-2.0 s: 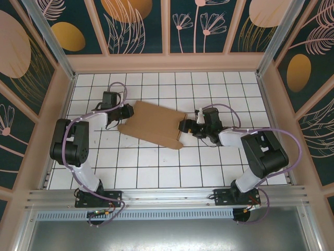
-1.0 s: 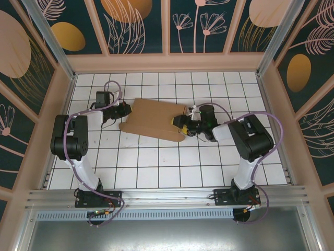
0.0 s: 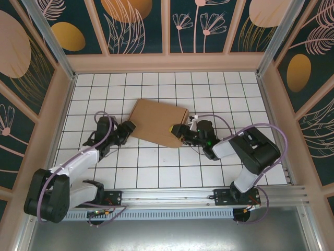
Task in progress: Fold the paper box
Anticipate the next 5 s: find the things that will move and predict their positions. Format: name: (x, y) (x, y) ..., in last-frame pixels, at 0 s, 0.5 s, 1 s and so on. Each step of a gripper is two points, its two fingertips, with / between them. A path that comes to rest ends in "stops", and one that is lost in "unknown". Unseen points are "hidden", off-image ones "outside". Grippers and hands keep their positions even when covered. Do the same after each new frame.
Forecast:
brown cardboard box: (158, 123) (159, 121) (159, 121) (160, 119) (161, 118) (163, 116) (168, 112) (165, 117) (165, 117) (165, 113) (166, 116)
robot's left gripper: (130, 133)/(134, 126) (134, 133)/(138, 125) (144, 132)/(147, 124) (147, 130)/(150, 122) (149, 126)/(152, 120) (149, 123)/(152, 117) (151, 106)/(161, 108) (159, 121)/(166, 134) (158, 124)/(159, 135) (157, 118)/(157, 124) (154, 115)/(155, 119)
robot's right gripper: (170, 129)/(174, 133) (170, 128)/(175, 132) (169, 129)/(174, 132) (168, 128)/(173, 132) (168, 126)/(171, 132) (170, 124)/(171, 130) (180, 119)/(182, 125) (183, 123)/(185, 129) (185, 123)/(186, 129) (185, 120)/(185, 126) (186, 120)/(188, 128)

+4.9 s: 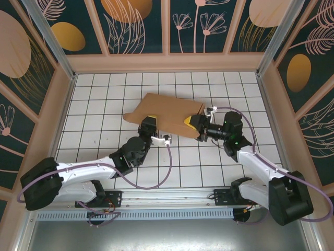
brown cardboard box: (166, 116) (168, 120) (166, 120) (166, 116) (164, 111) (165, 109) (168, 132) (171, 137) (174, 142) stops
robot's left gripper: (155, 116)/(155, 120) (154, 119)/(156, 129) (160, 124)/(163, 139) (162, 116)/(163, 126) (161, 113)/(162, 118) (160, 109)/(162, 118) (161, 129)/(162, 139) (169, 134)/(169, 144) (169, 131)/(169, 145) (170, 123)/(171, 141) (169, 114)/(172, 135)
robot's right gripper: (185, 121)/(186, 129) (189, 121)/(190, 128) (189, 121)/(190, 127) (191, 118)/(190, 125) (190, 117)/(189, 125) (209, 103)/(216, 112) (202, 114)/(204, 115) (180, 133)/(182, 134) (178, 135)/(181, 138) (181, 127)/(187, 130) (181, 125)/(187, 128)

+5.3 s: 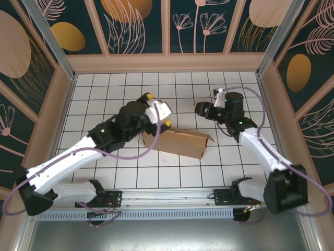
brown cardboard box: (174, 142) (174, 141) (174, 141) (174, 141) (174, 141) (173, 138) (170, 138) (168, 136) (169, 138) (170, 140) (170, 140)
robot's left gripper: (154, 98)/(168, 118) (128, 105)/(144, 114) (128, 114)/(140, 122) (131, 117)/(141, 124) (133, 117)/(141, 123) (140, 121)/(142, 123) (143, 123)/(144, 124) (138, 109)/(146, 116) (133, 108)/(140, 117) (132, 116)/(137, 123) (133, 119)/(137, 127)
robot's right gripper: (194, 107)/(200, 108) (204, 116)/(212, 113) (205, 130)/(212, 124) (207, 143)/(214, 137) (210, 142)/(214, 139) (208, 136)/(208, 136) (204, 133)/(204, 133) (202, 130)/(202, 130) (206, 131)/(207, 131) stops

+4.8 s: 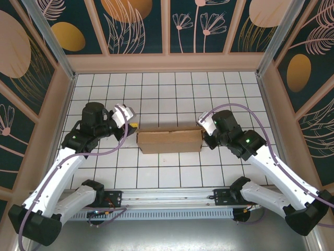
brown cardboard box: (170, 141) (170, 140) (169, 139) (169, 139) (166, 135) (165, 133) (165, 134) (166, 139) stops
robot's left gripper: (132, 116)/(137, 124) (132, 125)/(136, 132) (134, 129)/(136, 132) (136, 129)/(136, 130) (135, 123)/(135, 123) (134, 120)/(134, 120) (134, 119)/(134, 119) (134, 125)/(134, 125) stops
robot's right gripper: (205, 131)/(205, 131) (205, 131)/(205, 131) (204, 132)/(205, 131) (203, 131)/(203, 131) (198, 128)/(198, 128) (195, 124)/(195, 124) (195, 122)/(195, 122) (195, 125)/(195, 125) (192, 118)/(200, 116) (173, 137)/(178, 131) (157, 148)/(161, 140)

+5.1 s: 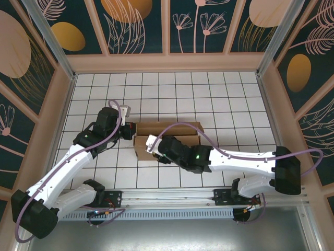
robot's right gripper: (156, 148)/(160, 140) (153, 153)/(155, 144) (153, 145)/(155, 140) (153, 144)/(155, 140) (153, 143)/(155, 139) (154, 142)/(156, 138) (155, 141)/(157, 137) (156, 144)/(160, 135) (192, 110)/(201, 104) (197, 120)/(204, 116) (198, 127)/(205, 121)

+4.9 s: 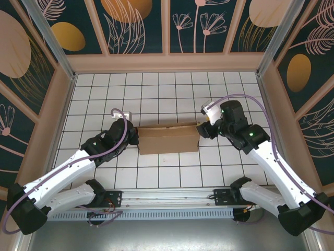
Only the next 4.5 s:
robot's right gripper: (198, 126)/(206, 120) (198, 129)/(201, 126) (198, 124)/(198, 124) (198, 125)/(198, 124) (197, 126)/(197, 126) (196, 126)/(197, 126) (196, 126)/(197, 126) (197, 127)/(197, 127) (196, 127)/(196, 127) (197, 129)/(197, 129)

